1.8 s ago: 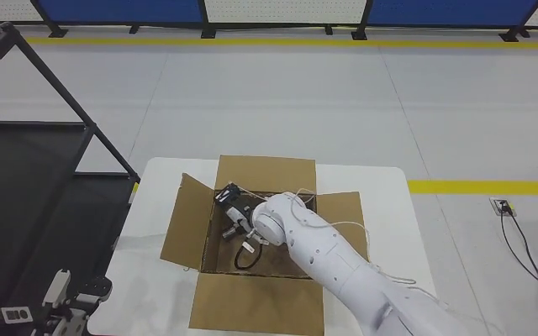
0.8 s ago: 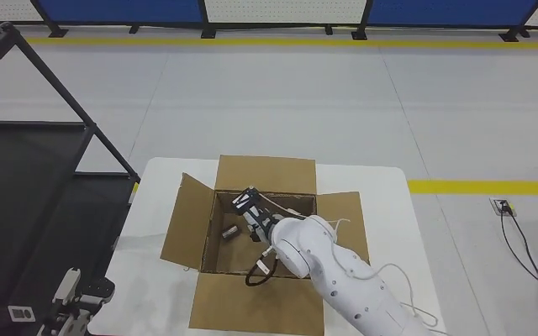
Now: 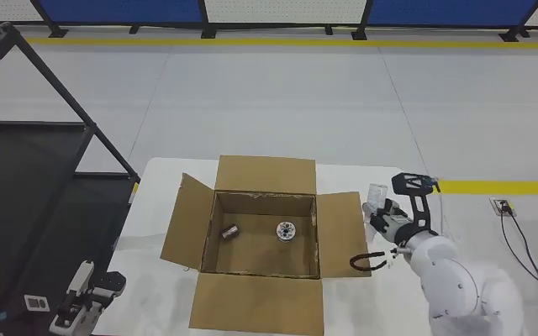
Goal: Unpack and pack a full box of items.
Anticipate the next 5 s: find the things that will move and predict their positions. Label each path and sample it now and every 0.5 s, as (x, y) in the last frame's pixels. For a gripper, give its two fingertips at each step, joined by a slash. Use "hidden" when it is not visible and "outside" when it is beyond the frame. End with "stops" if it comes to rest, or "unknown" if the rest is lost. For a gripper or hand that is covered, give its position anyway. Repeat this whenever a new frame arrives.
white plastic bottle: (375, 209) (402, 222) (399, 233) stops
robot's left gripper: (116, 275)/(85, 263) (116, 275)/(85, 263) (116, 275)/(85, 263) (116, 275)/(85, 263) (116, 275)/(85, 263) (116, 275)/(85, 263) (116, 275)/(85, 263) (100, 273)/(63, 261) stops
robot's right gripper: (365, 205)/(380, 206) (395, 221)/(407, 225) (393, 232)/(405, 235) (391, 234)/(406, 237) (387, 233)/(413, 239) (391, 219)/(429, 228) (351, 204)/(402, 195) (275, 222)/(319, 192) (259, 238)/(296, 210) (264, 244)/(299, 217) (266, 245)/(298, 222)

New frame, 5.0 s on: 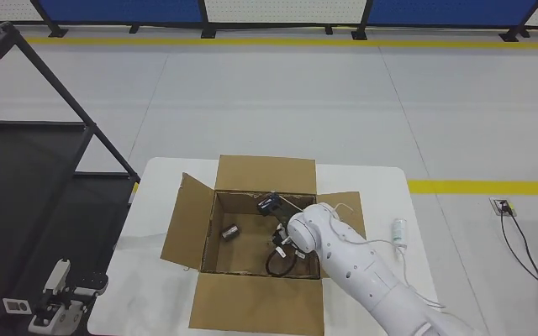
round metal part with holes: (286, 231) (271, 228) (297, 207) (351, 222) (393, 234) (385, 233) (381, 235) (379, 241) stops
robot's left gripper: (98, 274)/(60, 261) (98, 274)/(60, 261) (98, 274)/(60, 261) (98, 274)/(60, 261) (98, 274)/(60, 261) (98, 274)/(60, 261) (98, 274)/(60, 261) (98, 274)/(60, 261) (98, 274)/(60, 261) (98, 274)/(60, 261) (84, 278)/(40, 265)
robot's right gripper: (266, 245)/(298, 222) (261, 235)/(275, 223) (288, 209)/(308, 199) (381, 219)/(404, 220) (380, 233)/(400, 234) (373, 232)/(393, 232) (369, 234)/(388, 234) (363, 236)/(397, 236) (362, 231)/(404, 232) (342, 205)/(398, 191) (256, 233)/(292, 198)

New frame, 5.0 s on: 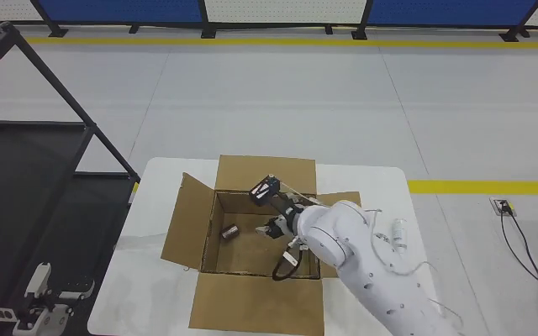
small metal cylinder: (230, 232) (230, 232) (230, 232) (230, 232) (230, 232) (231, 232) (233, 233) (236, 232) (244, 234) (252, 239) (257, 242)
robot's right gripper: (256, 233)/(292, 198) (225, 249)/(258, 217) (226, 248)/(259, 218) (222, 252)/(254, 221) (216, 253)/(248, 222) (224, 241)/(241, 225) (227, 237)/(239, 226) (232, 236)/(243, 224) (239, 241)/(248, 227) (244, 255)/(266, 226) (249, 257)/(275, 227)

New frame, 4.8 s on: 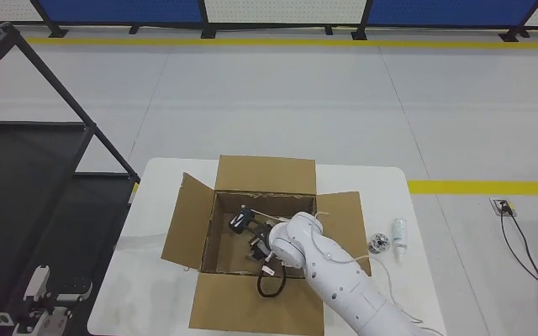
small metal cylinder: (256, 242) (259, 242) (261, 242) (262, 228) (282, 228) (305, 234) (338, 239) (402, 273) (406, 274) (388, 275) (381, 273)
robot's left gripper: (81, 279)/(39, 267) (81, 278)/(39, 266) (81, 278)/(38, 267) (80, 279)/(36, 268) (83, 279)/(36, 270) (82, 281)/(34, 273) (90, 280)/(45, 272) (105, 281)/(63, 274) stops
robot's right gripper: (245, 260)/(273, 225) (252, 259)/(276, 231) (257, 247)/(268, 236) (248, 234)/(259, 220) (278, 238)/(293, 224) (291, 242)/(307, 229) (332, 240)/(350, 230) (399, 279)/(415, 276) (402, 273)/(417, 275) (380, 275)/(395, 274) (371, 274)/(386, 272)

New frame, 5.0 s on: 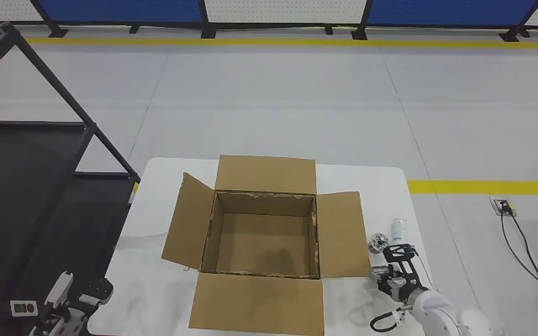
robot's right gripper: (371, 274)/(386, 272) (370, 268)/(384, 266) (373, 279)/(382, 268) (373, 278)/(380, 266) (375, 281)/(382, 269) (374, 291)/(390, 264) (376, 295)/(394, 260) (382, 290)/(405, 254) (396, 271)/(419, 246) (396, 271)/(418, 246) (374, 250)/(382, 241)

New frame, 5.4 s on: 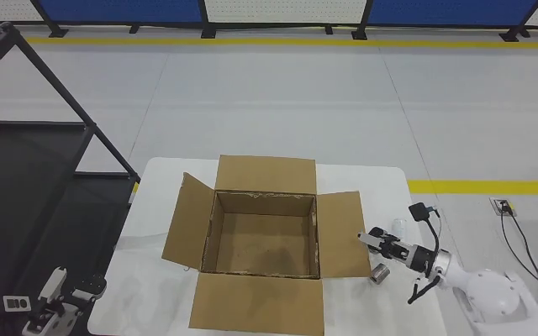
small metal cylinder: (380, 273) (380, 273) (380, 273) (380, 273) (380, 273) (380, 273) (380, 273) (380, 273) (368, 269) (340, 260) (312, 251)
open cardboard box: (262, 235) (261, 235) (252, 241) stops
robot's right gripper: (360, 236)/(371, 236) (355, 236)/(355, 236) (345, 240)/(346, 240) (377, 263)/(393, 240) (391, 308)/(413, 268) (381, 302)/(402, 263) (374, 293)/(398, 257) (368, 292)/(394, 257) (372, 278)/(381, 265) (393, 248)/(405, 235) (329, 258)/(338, 237)

